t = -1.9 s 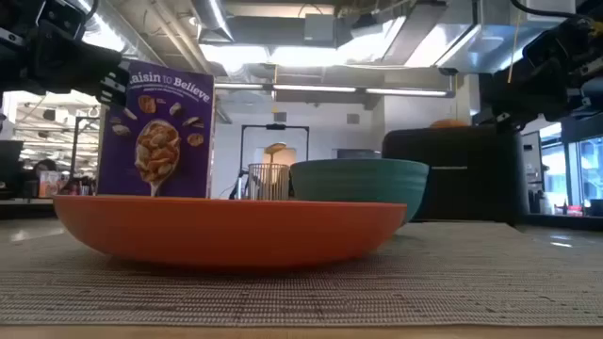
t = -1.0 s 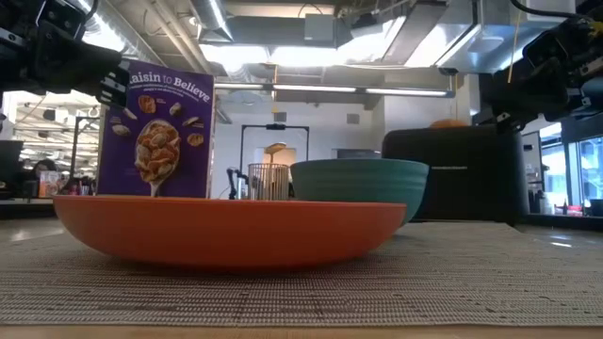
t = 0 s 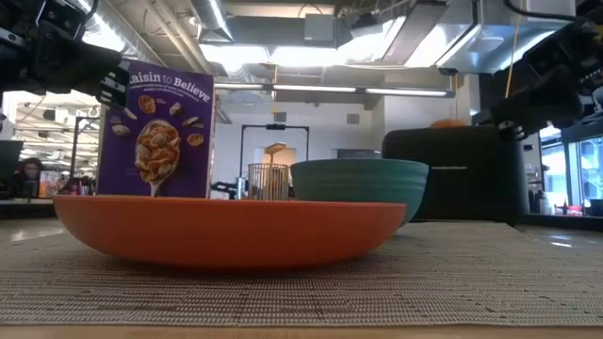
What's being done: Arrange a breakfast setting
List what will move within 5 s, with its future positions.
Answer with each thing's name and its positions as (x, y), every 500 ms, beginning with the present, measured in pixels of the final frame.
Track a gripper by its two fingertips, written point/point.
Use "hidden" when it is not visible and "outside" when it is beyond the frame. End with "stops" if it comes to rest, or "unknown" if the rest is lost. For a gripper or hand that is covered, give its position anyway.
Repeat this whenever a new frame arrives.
robot's left gripper: (117, 59)/(117, 59) (118, 58)/(117, 58) (118, 58)/(117, 58) (118, 58)/(117, 58) (118, 58)/(118, 58) (122, 53)/(122, 53) (146, 3)/(145, 2) outside outside outside outside
robot's right gripper: (494, 116)/(494, 116) (494, 116)/(493, 116) (494, 116)/(493, 116) (493, 116)/(493, 116) (462, 127)/(462, 127) (453, 101)/(453, 102) (443, 43)/(443, 44) (410, 19)/(411, 20) outside/(398, 13) outside/(401, 17) outside/(401, 19)

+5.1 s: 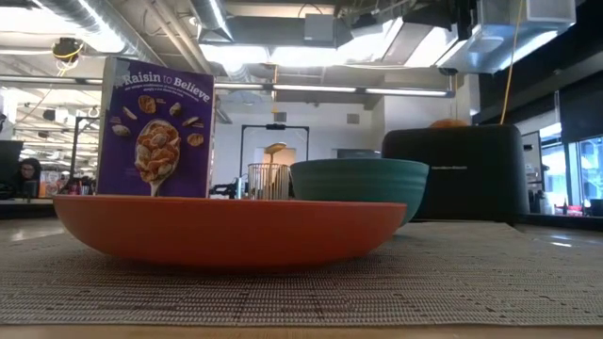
purple cereal box: (155, 143) (155, 143) (155, 143) (155, 143) (155, 143) (171, 74) (210, 48) (252, 29) (289, 7) (297, 2) (301, 4)
robot's left gripper: outside (142, 14)/(159, 9) (148, 53)/(160, 58) (144, 78)/(150, 84) (152, 98)/(152, 98) (156, 42)/(156, 42) outside outside outside outside outside
robot's right gripper: outside/(401, 19) outside/(400, 22) (390, 0)/(395, 24) (391, 18)/(397, 40) (389, 20)/(395, 42) outside/(391, 24) outside outside outside outside outside

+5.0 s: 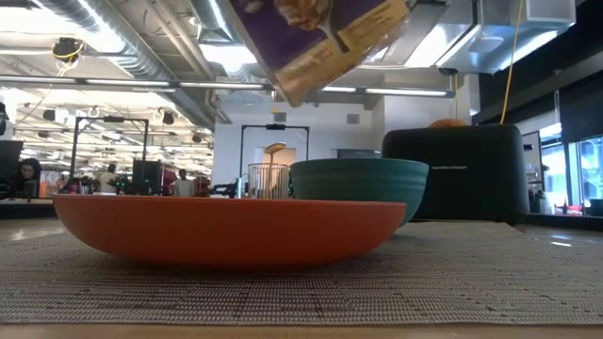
purple cereal box: (298, 4) (352, 11) (426, 34) (453, 24) (456, 21) (464, 39) (482, 40) (479, 44) (469, 41) (469, 44) (472, 49)
robot's right gripper: outside outside (432, 8)/(432, 9) outside outside (459, 11)/(459, 12) (476, 15)/(476, 16) (466, 17)/(466, 18) outside (481, 16)/(482, 17) (469, 9)/(470, 10)

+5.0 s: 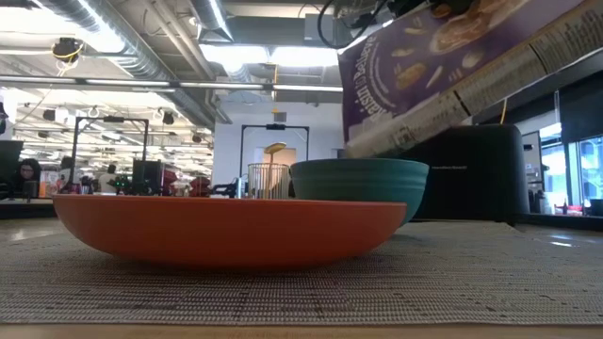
purple cereal box: (472, 49) (472, 50) (471, 52) (471, 52) (467, 48) (463, 47) (464, 48) (460, 46) (469, 51) (479, 54) (484, 55)
robot's right gripper: (469, 9)/(470, 10) (469, 9)/(470, 10) (463, 20)/(464, 22) (464, 19)/(465, 21) outside (460, 8)/(461, 9) (459, 12)/(460, 13) (456, 9)/(457, 10) (455, 15)/(456, 16) (463, 27)/(464, 28) (473, 26)/(473, 27)

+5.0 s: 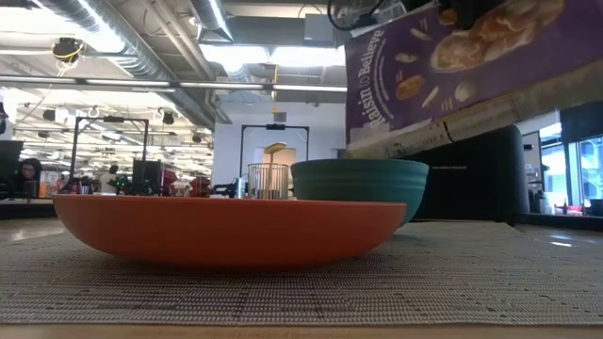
purple cereal box: (484, 55) (490, 41) (498, 19) (477, 5) (415, 0) hidden hidden hidden hidden hidden (334, 0)
robot's right gripper: (473, 26)/(473, 27) (484, 16)/(484, 17) outside outside outside outside outside outside outside outside outside

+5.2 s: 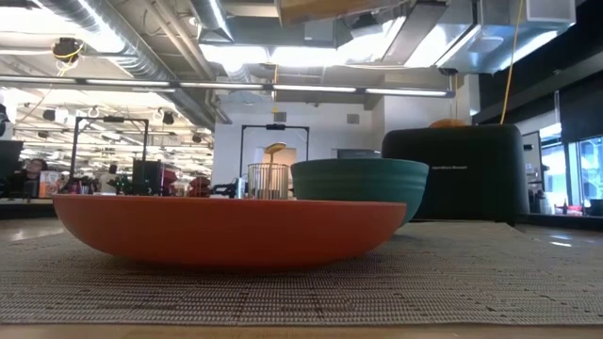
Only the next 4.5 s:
purple cereal box: (334, 0) (312, 0) (228, 51) (176, 109) (179, 134) (178, 137) (174, 137) (169, 137) (163, 138) (163, 138)
robot's left gripper: outside outside outside (184, 62)/(184, 62) (183, 98)/(184, 98) (169, 97)/(178, 99) (166, 81)/(176, 85) (171, 60)/(181, 63) (170, 52)/(179, 55) outside
robot's right gripper: outside outside outside outside outside outside outside outside outside outside/(368, 0)

